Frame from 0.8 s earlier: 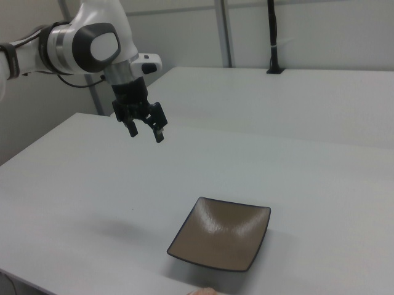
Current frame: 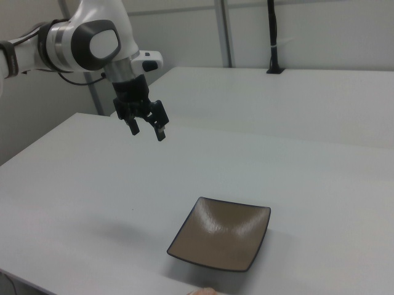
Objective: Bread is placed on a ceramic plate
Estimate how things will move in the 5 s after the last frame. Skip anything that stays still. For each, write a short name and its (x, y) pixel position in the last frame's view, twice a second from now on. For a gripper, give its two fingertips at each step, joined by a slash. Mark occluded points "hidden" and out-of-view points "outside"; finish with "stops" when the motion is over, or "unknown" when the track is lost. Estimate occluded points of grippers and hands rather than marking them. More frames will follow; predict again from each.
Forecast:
oval bread roll: (195, 294) (195, 294) (195, 294) (195, 294) (195, 294) (195, 294) (195, 294) (198, 287) (202, 279) (206, 269) (212, 244)
gripper: (162, 140)/(138, 134) (172, 150)/(146, 143) (162, 198)/(135, 188) (181, 252)/(155, 239) (193, 284)/(166, 270) outside/(176, 288) outside outside outside (205, 266)/(199, 263) (211, 214)/(207, 211)

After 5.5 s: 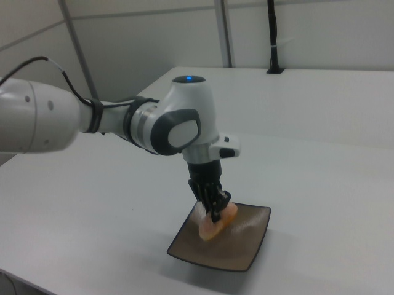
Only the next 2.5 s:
oval bread roll: (218, 221) (219, 227) (220, 232) stops
gripper: (217, 221)/(213, 219) (225, 228)/(209, 218) (232, 212)/(211, 199) (208, 160)/(188, 150) (171, 142)/(150, 136) (164, 140)/(140, 133)

